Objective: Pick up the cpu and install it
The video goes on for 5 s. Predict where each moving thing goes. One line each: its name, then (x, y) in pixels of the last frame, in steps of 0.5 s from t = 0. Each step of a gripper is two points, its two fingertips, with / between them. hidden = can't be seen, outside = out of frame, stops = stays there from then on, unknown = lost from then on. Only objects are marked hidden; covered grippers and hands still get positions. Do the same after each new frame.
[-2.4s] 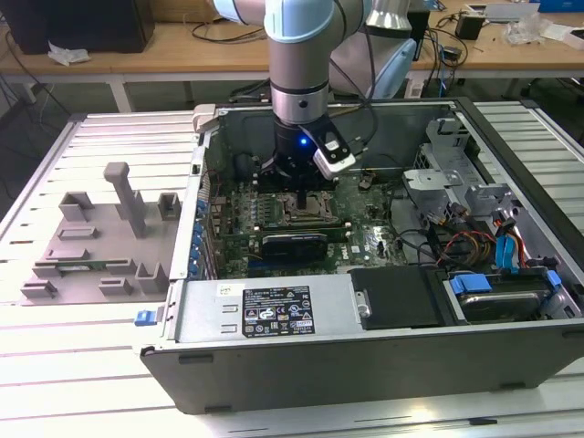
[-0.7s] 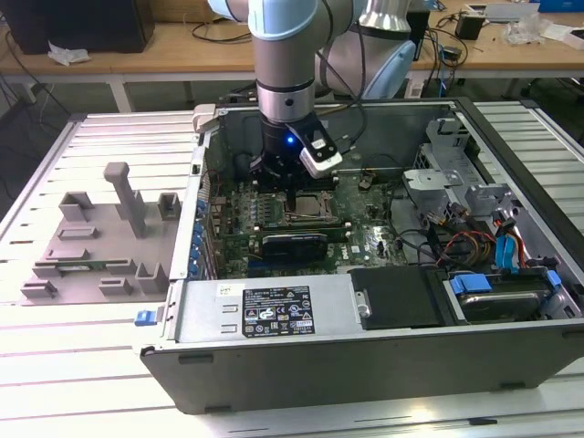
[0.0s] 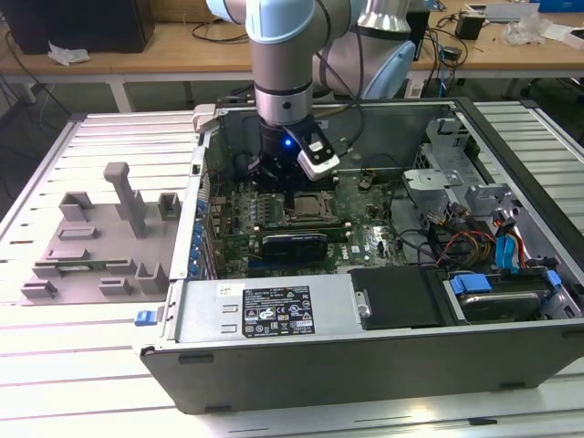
gripper: (291, 207)/(291, 207) (291, 208)/(291, 208) (295, 208)/(294, 208) (296, 208)/(295, 208) (296, 204)/(296, 204) (296, 198)/(296, 198) (296, 192)/(296, 192) (296, 191)/(296, 191) (299, 191)/(299, 191) (310, 190)/(310, 190) (312, 187)/(311, 187)

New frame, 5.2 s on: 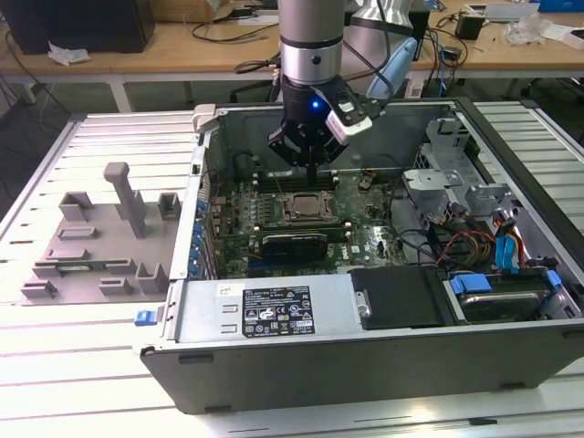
gripper: (312, 185)/(311, 185) (312, 184)/(311, 184) (312, 184)/(311, 184) (312, 184)/(311, 184) (308, 184)/(308, 184) (307, 184)/(307, 184) (302, 185)/(302, 185) (294, 185)/(294, 185) (285, 185)/(284, 185) (280, 186)/(279, 186) (274, 186)/(274, 186)

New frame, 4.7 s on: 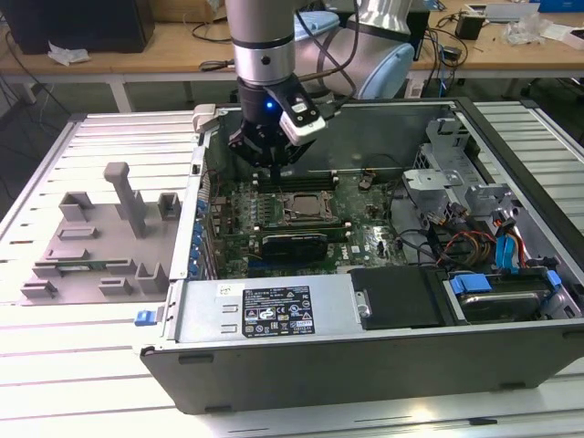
metal CPU socket locking lever: (278, 184) (278, 184) (278, 184) (278, 184) (278, 184) (278, 184) (278, 184) (279, 183) (284, 183) (295, 183) (299, 184)
gripper: (278, 186)/(277, 186) (270, 186)/(270, 186) (265, 185)/(265, 185) (264, 184)/(264, 184) (264, 181)/(264, 181) (264, 176)/(264, 176) (264, 170)/(263, 170) (266, 169)/(266, 169) (276, 168)/(275, 168) (284, 168)/(284, 168) (292, 168)/(291, 168)

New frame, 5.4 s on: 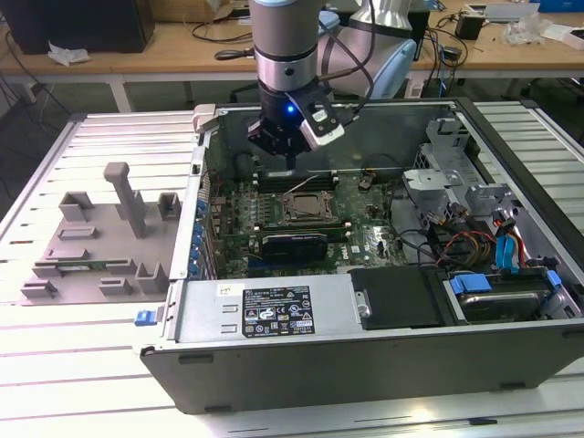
gripper: (292, 168)/(291, 168) (293, 170)/(292, 170) (294, 173)/(294, 173) (297, 175)/(297, 175) (300, 176)/(300, 176) (302, 178)/(301, 178) stops

